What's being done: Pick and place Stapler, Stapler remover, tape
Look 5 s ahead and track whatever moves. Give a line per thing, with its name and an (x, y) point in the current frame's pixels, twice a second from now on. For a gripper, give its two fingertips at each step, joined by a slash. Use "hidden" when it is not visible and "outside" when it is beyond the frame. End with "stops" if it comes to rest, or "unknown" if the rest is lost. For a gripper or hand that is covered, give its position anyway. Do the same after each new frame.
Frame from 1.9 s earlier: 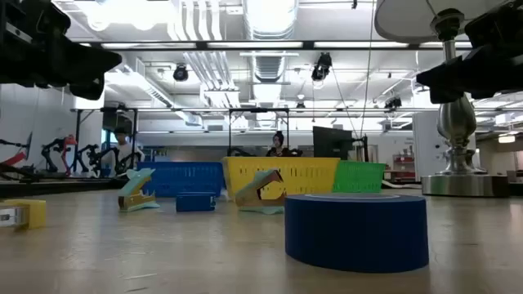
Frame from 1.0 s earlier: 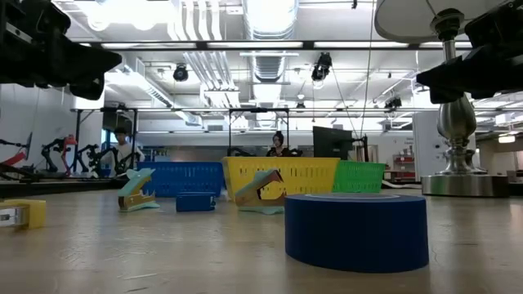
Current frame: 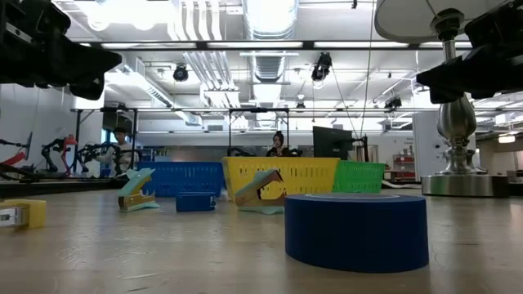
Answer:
robot's left gripper: (120, 70)/(119, 69) (120, 70)/(119, 69) (120, 70)/(119, 69) (120, 70)/(119, 69) (120, 69)/(119, 68) (128, 47)/(127, 46) (137, 50)/(132, 42) (132, 84)/(116, 70) (103, 122)/(81, 111) (49, 180)/(16, 172) (36, 223)/(3, 221)
robot's right gripper: (421, 78)/(418, 80) (421, 78)/(418, 80) (421, 78)/(418, 80) (421, 78)/(418, 80) (422, 78)/(419, 80) (411, 50)/(409, 52) (402, 34)/(398, 42) (395, 51)/(390, 60) (394, 55)/(389, 64) stops

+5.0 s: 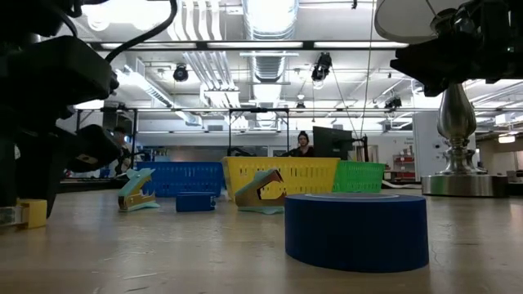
yellow stapler: (18, 214) (87, 149) (184, 125) hidden hidden hidden hidden hidden hidden hidden hidden
blue stapler: (196, 202) (196, 202) (196, 202) (196, 202) (196, 202) (196, 202) (196, 202) (196, 202) (196, 196) (195, 180) (190, 159)
robot's left gripper: (36, 223)/(3, 221) (120, 145)/(113, 143) (187, 127)/(187, 128) (172, 172)/(171, 174) (175, 180)/(175, 187) (201, 132)/(202, 135) (209, 129)/(206, 125) (207, 165)/(200, 161) (201, 199)/(193, 197) (198, 205)/(195, 205) (192, 161)/(190, 161)
robot's right gripper: (393, 56)/(389, 65) (393, 56)/(389, 65) (393, 55)/(389, 63) (393, 56)/(389, 64) (392, 60)/(388, 68) (391, 63)/(386, 74) (369, 87)/(365, 97) (342, 122)/(338, 124) (333, 158)/(328, 155) (348, 155)/(343, 153) (370, 139)/(361, 143)

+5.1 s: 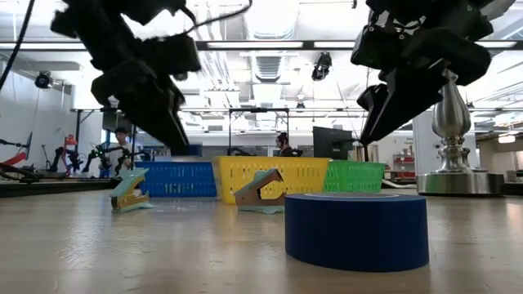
blue stapler: (187, 150) (182, 137) hidden hidden hidden hidden hidden hidden hidden hidden hidden
robot's left gripper: (188, 149)/(186, 150) (181, 138)/(182, 140) (195, 174)/(194, 176) (212, 176)/(213, 179) (208, 154)/(209, 158) (213, 117)/(215, 119) (215, 118)/(217, 119) (214, 119)/(216, 120) (214, 119)/(216, 120) (234, 104)/(235, 98) (245, 86)/(242, 75)
robot's right gripper: (373, 139)/(363, 143) (363, 120)/(354, 126) (369, 118)/(358, 124) (369, 119)/(358, 125) (368, 127)/(355, 131) (368, 153)/(357, 152) (347, 185)/(339, 180) (364, 201)/(350, 195) (339, 181)/(330, 179) (326, 165)/(318, 165) (326, 166)/(321, 169)

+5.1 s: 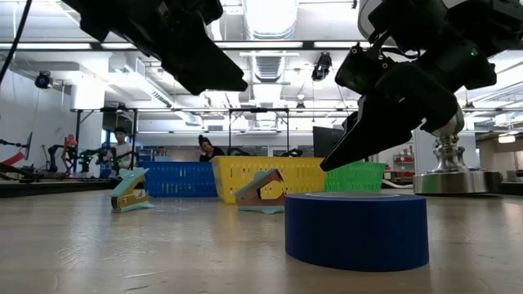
green stapler: hidden hidden hidden hidden (280, 114) (265, 99) (258, 102) hidden hidden hidden hidden
robot's left gripper: (246, 88)/(243, 77) (245, 89)/(242, 79) (243, 92)/(240, 82) (241, 96)/(240, 83) (254, 116)/(260, 94) (264, 100)/(270, 77) (265, 95)/(268, 85) (247, 125)/(250, 119) (194, 156)/(198, 156) (190, 171)/(193, 171) (191, 171)/(194, 171)
robot's right gripper: (327, 166)/(322, 170) (328, 208)/(322, 205) (321, 215)/(317, 209) (307, 176)/(302, 175) (269, 110)/(265, 104) (257, 91)/(255, 84) (255, 86)/(252, 80) (271, 80)/(273, 70) (276, 89)/(280, 78) (275, 89)/(276, 80) (275, 87)/(275, 81)

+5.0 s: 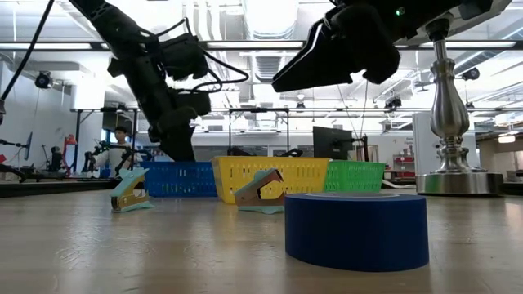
mint and gold staple remover: (131, 191) (131, 191) (131, 191) (131, 191) (144, 192) (149, 192) (167, 182) (208, 157) (248, 132) hidden hidden
robot's left gripper: (191, 171)/(194, 171) (207, 149)/(211, 146) (196, 130)/(201, 120) (140, 159)/(150, 151) (116, 180)/(130, 173) (138, 191)/(149, 182) (154, 196)/(156, 195) (238, 130)/(240, 129) (244, 146)/(246, 146) (238, 181)/(240, 182) (243, 164)/(248, 166)
robot's right gripper: (275, 87)/(275, 81) (278, 87)/(276, 90) (290, 108)/(287, 109) (290, 108)/(288, 109) (291, 109)/(288, 110) (291, 110)/(288, 110) (291, 110)/(288, 109) (288, 112)/(286, 111) (295, 123)/(293, 122) stops

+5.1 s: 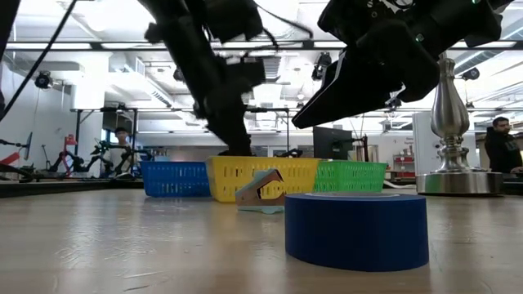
mint and gold staple remover: (261, 192) (261, 192) (261, 192) (262, 175) (264, 147) (264, 129) (258, 149) hidden hidden hidden hidden
robot's left gripper: (242, 152)/(247, 154) (246, 116)/(244, 112) (251, 164)/(245, 169) (263, 193)/(257, 202) (260, 195)/(259, 196) (252, 143)/(251, 144) (254, 159)/(254, 160) (258, 151)/(259, 152) (239, 178)/(241, 179) (246, 168)/(249, 172) (254, 110)/(256, 110)
robot's right gripper: (297, 125)/(294, 124) (302, 130)/(297, 129) (302, 131)/(298, 130) (302, 131)/(298, 130) (303, 132)/(298, 131) (304, 134)/(299, 132) (305, 135)/(300, 133) (306, 136)/(301, 134) (306, 136)/(301, 134) (306, 136)/(301, 134) (326, 105)/(319, 119)

